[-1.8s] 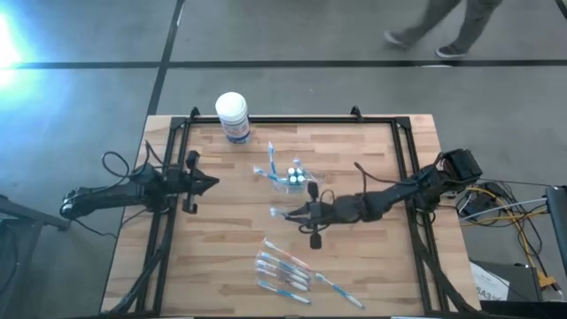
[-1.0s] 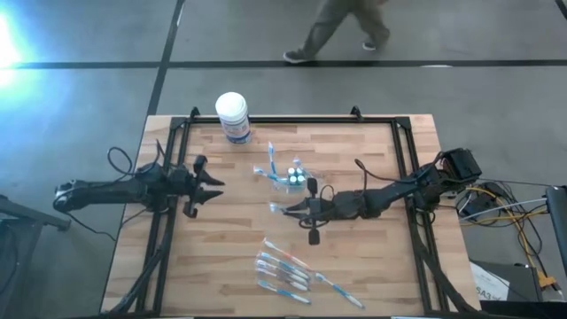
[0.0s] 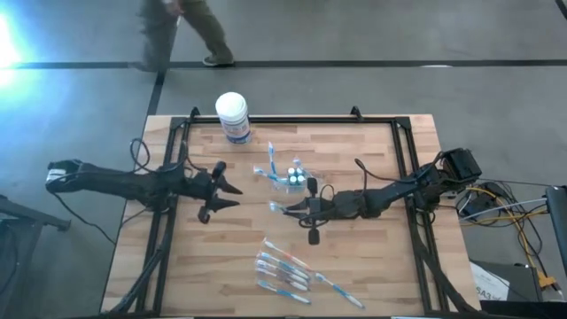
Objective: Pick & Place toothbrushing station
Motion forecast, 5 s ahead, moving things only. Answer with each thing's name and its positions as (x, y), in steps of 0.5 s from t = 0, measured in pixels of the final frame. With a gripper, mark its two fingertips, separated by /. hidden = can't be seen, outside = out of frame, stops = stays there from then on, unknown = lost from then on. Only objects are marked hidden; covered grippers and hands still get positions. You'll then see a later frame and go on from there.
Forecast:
robot's left gripper: (241, 192)/(237, 202) (255, 199)/(252, 209) (266, 198)/(262, 209) (281, 205)/(277, 216) (283, 204)/(279, 215) (288, 204)/(286, 214) (287, 205)/(287, 207) (283, 206)/(283, 208) stops
robot's right gripper: (283, 212)/(283, 211) (283, 212)/(283, 211) (283, 211)/(283, 210) (283, 210)/(283, 209) (283, 210)/(283, 208) (283, 209)/(283, 208) (283, 209)/(283, 208) (283, 214)/(284, 202) (281, 211)/(283, 197) (275, 205)/(276, 196) (273, 203)/(273, 202)

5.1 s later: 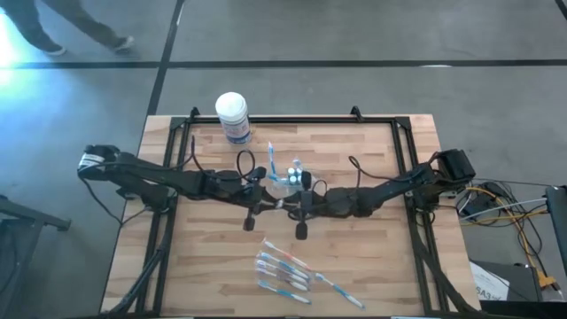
blue wrapped toothbrush: (279, 205) (291, 201) (312, 178) (314, 167) (307, 167) stops
robot's left gripper: (282, 203)/(281, 207) (258, 197)/(256, 208) (225, 207)/(225, 207) (220, 205)/(220, 206) (221, 206)/(221, 206) (221, 206)/(221, 207) (220, 205)/(220, 206) (218, 204)/(218, 204) (220, 199)/(220, 199) (218, 195)/(218, 195) (213, 192)/(213, 193)
robot's right gripper: (274, 203)/(274, 202) (287, 198)/(287, 197) (310, 172)/(310, 172) (315, 165)/(315, 165) (306, 168)/(306, 167) (305, 169)/(310, 162) (323, 170)/(327, 158) (328, 191)/(332, 180) (316, 217)/(317, 214) (317, 223)/(317, 223) (312, 237)/(312, 237)

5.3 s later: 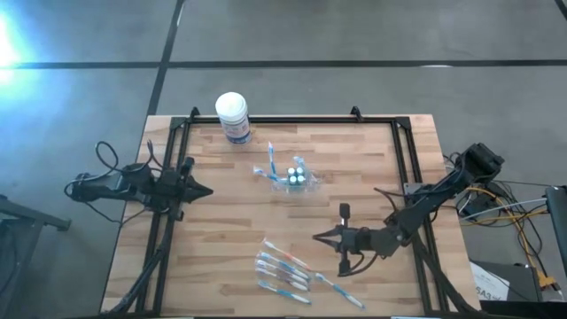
blue wrapped toothbrush: (340, 291) (340, 291) (340, 291) (340, 291) (340, 291) (338, 290) (329, 283) (315, 265) (300, 241) (288, 222) (286, 218)
robot's left gripper: (213, 192)/(212, 193) (214, 193)/(213, 194) (214, 193)/(213, 194) (213, 196)/(213, 197) (213, 199)/(213, 200) (214, 200)/(214, 200) (214, 200)/(214, 200) (214, 200)/(214, 201) (216, 198)/(215, 201) (243, 199)/(240, 209) (265, 200)/(261, 215)
robot's right gripper: (313, 237)/(313, 237) (326, 246)/(326, 246) (335, 289)/(336, 287) (336, 304)/(343, 293) (342, 300)/(349, 287) (343, 297)/(349, 287) (343, 286)/(343, 285) (315, 266)/(315, 265) (283, 246)/(283, 245) (280, 220)/(280, 219) (279, 216)/(279, 215)

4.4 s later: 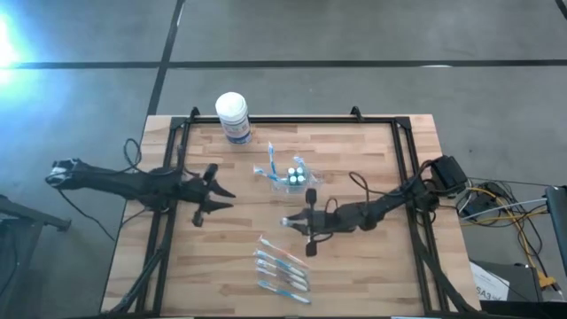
blue wrapped toothbrush: (288, 222) (286, 219) (285, 214) (286, 213) (285, 211) (283, 210) (281, 210) (284, 212) (311, 200) (338, 189) (353, 182)
robot's left gripper: (237, 199)/(235, 207) (262, 200)/(257, 215) (277, 204)/(272, 219) (281, 202)/(278, 216) (280, 209)/(279, 211) (279, 207)/(279, 209) (279, 208)/(278, 209) (277, 204)/(275, 211) (248, 197)/(245, 207) (225, 202)/(224, 203) (217, 203)/(217, 204)
robot's right gripper: (281, 222)/(281, 221) (279, 217)/(280, 216) (278, 212)/(278, 211) (278, 211)/(278, 210) (278, 211)/(278, 210) (277, 216)/(279, 206) (277, 214)/(278, 205) (279, 210)/(279, 210) (301, 201)/(301, 200) (339, 185)/(339, 185) (352, 181)/(352, 180)

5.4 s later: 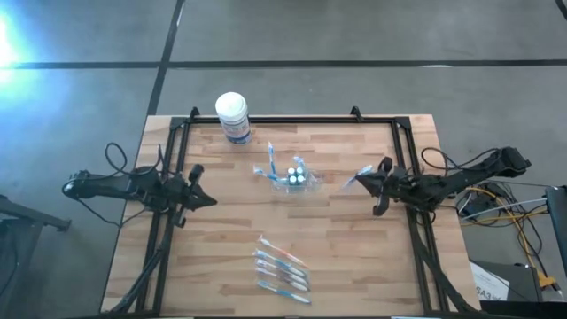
blue wrapped toothbrush: (357, 178) (330, 172) (320, 172) (312, 172) (310, 171) (311, 168) (315, 166) stops
robot's right gripper: (355, 176)/(355, 175) (329, 168)/(329, 168) (315, 165)/(316, 165) (311, 170)/(311, 170) (310, 173)/(311, 172) (308, 172)/(314, 165) (319, 181)/(322, 174) (314, 210)/(314, 210) (305, 226)/(305, 226) (305, 214)/(305, 214) (312, 200)/(312, 200)

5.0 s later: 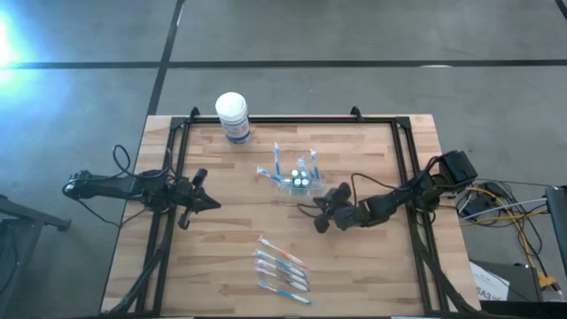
blue wrapped toothbrush: (306, 171) (306, 169) (307, 168) (303, 165) (299, 161) stops
blue wrapped toothbrush: (315, 166) (315, 164) (315, 163) (311, 159) (307, 154) stops
clear plastic holder with small bottles: (299, 183) (299, 181) (299, 180) (296, 177) (293, 174) stops
robot's left gripper: (221, 207)/(221, 208) (221, 207)/(221, 208) (221, 207)/(221, 208) (221, 207)/(221, 208) (221, 207)/(221, 208) (228, 207)/(228, 207) (235, 195)/(235, 195) (245, 190)/(245, 190) (257, 185)/(257, 185) (263, 181)/(263, 181) (265, 178)/(265, 178)
robot's right gripper: (312, 200)/(312, 200) (314, 193)/(314, 193) (307, 195)/(307, 195) (283, 201)/(283, 201) (274, 199)/(274, 199) (313, 189)/(313, 189) (338, 178)/(338, 177) (332, 173)/(332, 173) (333, 168)/(333, 168) (329, 169)/(329, 169) (318, 171)/(318, 171)

